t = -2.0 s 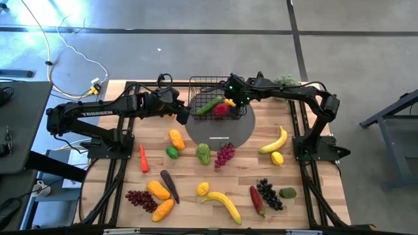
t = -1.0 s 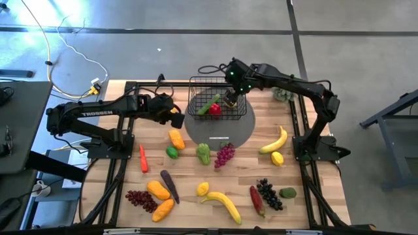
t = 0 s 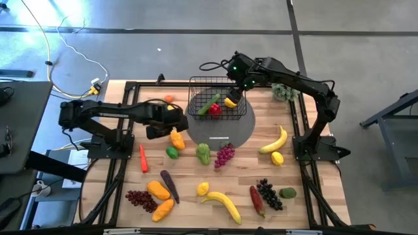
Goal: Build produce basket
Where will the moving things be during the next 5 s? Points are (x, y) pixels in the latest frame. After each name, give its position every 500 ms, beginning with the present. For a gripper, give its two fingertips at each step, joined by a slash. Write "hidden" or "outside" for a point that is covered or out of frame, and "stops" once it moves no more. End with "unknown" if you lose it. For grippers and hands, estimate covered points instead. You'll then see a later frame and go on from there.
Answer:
orange papaya: (176, 139) (176, 139) (176, 139) (176, 139) (174, 127) (177, 106) (185, 93) (195, 84) (202, 86) (203, 89) (204, 90)
robot's left gripper: (169, 134)/(180, 131) (171, 139)/(182, 135) (170, 141)/(180, 137) (171, 138)/(179, 136) (171, 124)/(179, 123) (174, 107)/(181, 108) (188, 88)/(193, 92) (194, 76)/(199, 82) (199, 85)/(204, 91) (200, 90)/(204, 96) (199, 89)/(205, 97)
robot's right gripper: (231, 93)/(238, 84) (231, 93)/(238, 83) (231, 93)/(237, 83) (231, 93)/(237, 83) (231, 93)/(238, 84) (231, 92)/(239, 84) (234, 84)/(244, 77) stops

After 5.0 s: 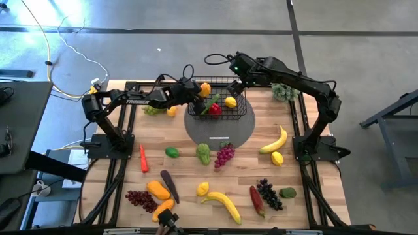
orange papaya: (204, 90) (203, 98) stops
yellow lemon: (277, 159) (277, 159) (277, 159) (277, 159) (277, 159) (277, 159) (277, 159) (277, 159) (277, 159) (275, 160) (264, 160)
robot's left gripper: (199, 89)/(205, 97) (199, 86)/(206, 95) (204, 69)/(212, 78) (195, 64)/(202, 74) (186, 76)/(192, 86) (188, 82)/(194, 93) stops
robot's right gripper: (236, 86)/(246, 78) (237, 85)/(247, 77) (248, 82)/(258, 74) (255, 103)/(266, 97) (260, 131)/(270, 126) (269, 149)/(280, 144) (271, 157)/(282, 152) (271, 159)/(282, 155) (271, 162)/(282, 158) (273, 164)/(277, 162) (260, 162)/(264, 161)

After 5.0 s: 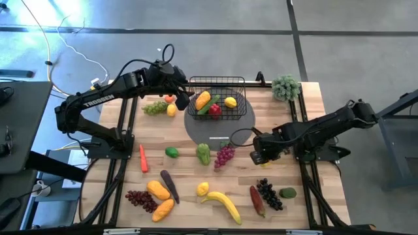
yellow lemon: (264, 160) (255, 133) (246, 105) (236, 78) (231, 82) (230, 93) (230, 96) (230, 100) stops
robot's left gripper: (187, 82)/(194, 92) (187, 80)/(193, 91) (183, 76)/(191, 86) (179, 72)/(188, 81) (178, 71)/(188, 80) (178, 72)/(187, 80) (178, 72)/(187, 80) (176, 76)/(185, 85) (174, 98)/(181, 108) (174, 120)/(177, 132) (172, 138)/(171, 150)
robot's right gripper: (260, 162)/(264, 161) (246, 145)/(250, 144) (234, 111)/(237, 109) (234, 81)/(237, 79) (229, 85)/(232, 83) (229, 97)/(231, 95) (230, 103)/(234, 99) (230, 103)/(235, 99) (228, 97)/(233, 92) (227, 97)/(233, 94) (225, 103)/(231, 98)

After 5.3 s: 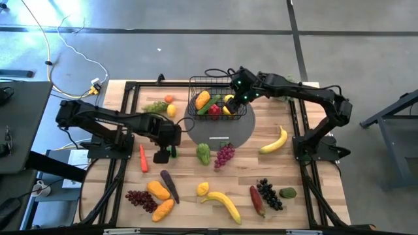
green lime: (172, 152) (172, 152) (174, 152) (178, 144) (183, 136) (193, 115) (201, 99) (204, 99) (204, 104) (203, 108) (202, 112)
robot's left gripper: (172, 142)/(171, 154) (173, 146)/(171, 158) (173, 148)/(171, 158) (172, 150)/(171, 156) (182, 138)/(182, 144) (192, 114)/(194, 120) (203, 92)/(205, 97) (204, 99)/(207, 104) (203, 104)/(206, 109) (203, 103)/(207, 110) (204, 97)/(208, 105)
robot's right gripper: (227, 106)/(232, 101) (228, 108)/(234, 103) (229, 108)/(234, 104) (229, 108)/(235, 104) (228, 97)/(233, 93) (231, 88)/(236, 83) (234, 83)/(240, 78) (237, 80)/(242, 75) (237, 81)/(243, 76) (238, 82)/(244, 77) (239, 84)/(245, 79)

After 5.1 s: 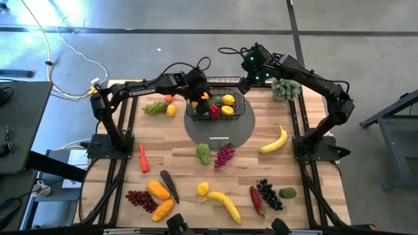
robot's left gripper: (204, 96)/(208, 104) (200, 105)/(203, 114) (198, 124)/(198, 133) (185, 131)/(187, 141) (177, 134)/(179, 145) (169, 136)/(172, 146) stops
robot's right gripper: (240, 85)/(245, 81) (237, 99)/(243, 94) (233, 117)/(239, 112) (231, 135)/(237, 130) (226, 147)/(233, 139) (235, 161)/(244, 153) (255, 176)/(263, 166) (275, 190)/(281, 178) (285, 194)/(290, 183) (288, 198)/(292, 187) (289, 199)/(292, 191)

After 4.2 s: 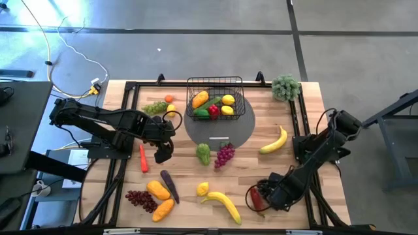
dark green avocado: hidden hidden hidden hidden hidden (238, 153) (221, 124) (216, 93) (211, 95) (207, 100) (203, 101)
robot's left gripper: (169, 139)/(172, 149) (169, 138)/(172, 148) (169, 137)/(173, 147) (172, 134)/(175, 145) (172, 129)/(176, 139) (171, 124)/(176, 134) (170, 116)/(176, 125) (168, 110)/(176, 117) (167, 110)/(176, 116) (169, 118)/(177, 123) (165, 128)/(174, 132)
robot's right gripper: (286, 198)/(291, 186) (288, 200)/(292, 189) (289, 197)/(291, 192) (279, 194)/(282, 190) (260, 176)/(263, 173) (236, 155)/(239, 152) (218, 127)/(221, 124) (214, 98)/(217, 95) (210, 100)/(212, 96) (206, 104)/(208, 101) (205, 105)/(209, 100)

